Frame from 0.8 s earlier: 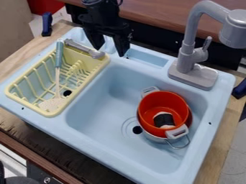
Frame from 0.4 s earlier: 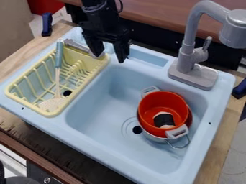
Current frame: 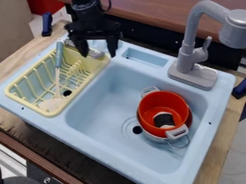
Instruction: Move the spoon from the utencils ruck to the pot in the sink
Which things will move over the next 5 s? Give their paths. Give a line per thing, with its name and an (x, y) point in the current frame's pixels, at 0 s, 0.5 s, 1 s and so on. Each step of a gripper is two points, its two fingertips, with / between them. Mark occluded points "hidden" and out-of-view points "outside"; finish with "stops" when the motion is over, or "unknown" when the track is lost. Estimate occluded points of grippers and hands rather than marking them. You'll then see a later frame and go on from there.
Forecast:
gray spoon: (86, 49) (86, 49) (86, 49) (86, 49) (86, 49) (89, 48) (90, 47) (88, 48) (103, 58) (146, 83) (164, 97)
black robot gripper: (85, 56)/(113, 57) (78, 56)/(106, 51) (73, 55)/(100, 47) (73, 55)/(96, 47) (73, 56)/(93, 48) (85, 52)/(94, 48) (89, 52)/(96, 48) (86, 53)/(94, 49) (100, 63)/(109, 60) (140, 87)/(149, 84) (158, 98)/(167, 95)

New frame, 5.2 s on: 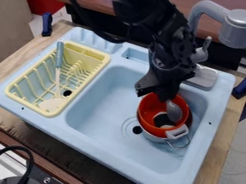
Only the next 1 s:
gray spoon: (169, 101) (170, 107) (168, 109)
black robot gripper: (163, 102)/(172, 99) (166, 106)/(183, 98) (155, 104)/(186, 92)

